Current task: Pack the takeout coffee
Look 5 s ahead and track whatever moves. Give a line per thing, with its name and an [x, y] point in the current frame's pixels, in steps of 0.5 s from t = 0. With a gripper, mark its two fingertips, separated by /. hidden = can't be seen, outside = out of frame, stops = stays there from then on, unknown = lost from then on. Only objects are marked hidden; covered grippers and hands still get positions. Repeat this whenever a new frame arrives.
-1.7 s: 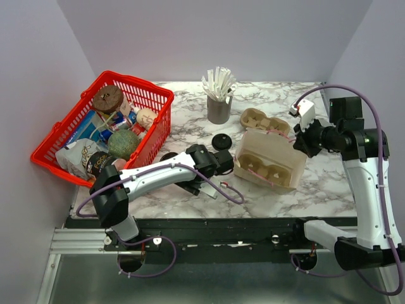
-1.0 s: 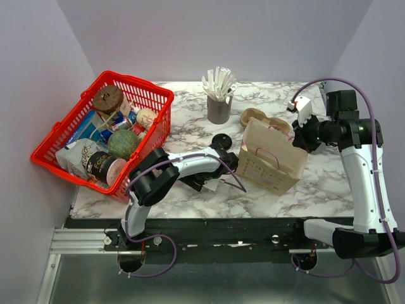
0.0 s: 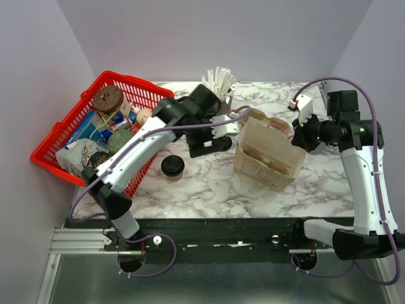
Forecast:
brown coffee cup with black lid: [173, 168] [173, 168] [173, 168] [173, 168] [173, 168] [173, 168] [173, 168] [171, 172] [180, 163] [226, 124] [258, 156]
robot's left gripper: [200, 131]/[203, 155] [186, 151]/[175, 172] [184, 156]/[172, 175] [181, 154]/[171, 172] [179, 155]/[171, 172] [178, 157]/[171, 172] [177, 157]/[171, 172] [176, 157]/[171, 173] [181, 148]/[177, 165] [213, 106]/[214, 130] [255, 136]/[248, 158]

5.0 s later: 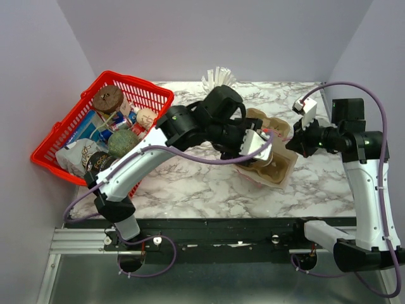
paper bag with pink handles: [266, 161] [263, 166] [260, 170] [258, 174] [258, 170] [259, 167] [258, 167] [256, 168] stops
cardboard cup carrier: [264, 166] [262, 168] [260, 170] [259, 172] [262, 172] [260, 168] [259, 167] stops
robot's left gripper: [255, 136]/[248, 158] [258, 145]/[246, 164] [262, 152]/[249, 169] [259, 158]/[246, 172] [257, 157]/[243, 170] [257, 154]/[243, 167] [257, 151]/[244, 164] [255, 152]/[242, 165] [244, 154]/[232, 168] [248, 152]/[236, 166] [250, 152]/[238, 164]
robot's right gripper: [287, 145]/[287, 145] [286, 150]/[286, 150] [284, 154]/[284, 154] [282, 158]/[282, 158] [279, 166]/[279, 166] [282, 156]/[282, 156] [279, 158]/[279, 158] [279, 159]/[279, 159] [277, 160]/[277, 160] [273, 162]/[273, 162] [273, 163]/[273, 163]

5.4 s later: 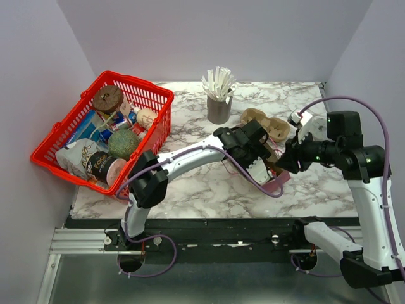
paper bag with pink handles: [261, 163] [266, 162] [267, 162] [266, 161] [264, 163] [263, 166] [256, 170] [253, 171] [217, 177] [208, 178] [213, 171]
brown coffee cup with black lid: hidden hidden hidden hidden hidden hidden hidden [245, 162] [212, 169] [204, 173] [208, 173]
cardboard cup carrier: [261, 164] hidden hidden hidden hidden hidden hidden hidden [209, 181] [208, 182] [212, 180]
robot's left gripper: [257, 149]/[244, 160] [262, 149]/[249, 160] [264, 149]/[250, 160] [265, 147]/[249, 160] [268, 144]/[251, 159] [268, 144]/[251, 160] [276, 135]/[262, 155] [283, 122]/[281, 147] [274, 109]/[283, 133] [280, 106]/[290, 128] [242, 65]/[258, 85]
robot's right gripper: [275, 163]/[281, 157] [282, 143]/[291, 135] [283, 144]/[292, 137] [285, 144]/[293, 137] [284, 145]/[292, 139] [283, 147]/[292, 141] [285, 140]/[293, 136] [288, 124]/[297, 119] [289, 116]/[298, 112] [289, 113]/[298, 108] [274, 97]/[281, 92]

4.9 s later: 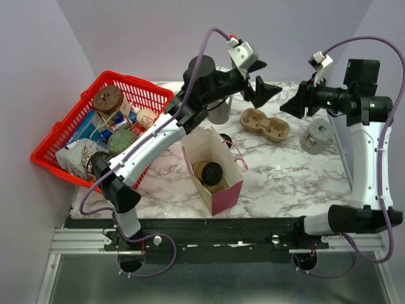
white wrapped straw: hidden [223, 92] [223, 92] [223, 92] [223, 92] [223, 92] [223, 92] [223, 92] [224, 88] [229, 82] [236, 131]
robot's left gripper: [266, 64]/[281, 86] [192, 84]/[209, 104] [163, 85]/[183, 101] [155, 89]/[175, 103] [155, 92]/[175, 106] [155, 94]/[175, 107] [155, 96]/[175, 109] [154, 98]/[174, 111] [154, 98]/[174, 111] [155, 90]/[175, 104] [154, 86]/[175, 101]
robot's right gripper: [281, 107]/[288, 101] [252, 78]/[255, 74] [230, 90]/[232, 83] [220, 96]/[222, 88] [217, 98]/[219, 92] [215, 103]/[216, 98] [218, 99]/[219, 95] [218, 98]/[219, 94] [218, 91]/[218, 91] [235, 54]/[235, 54] [243, 122]/[243, 122]

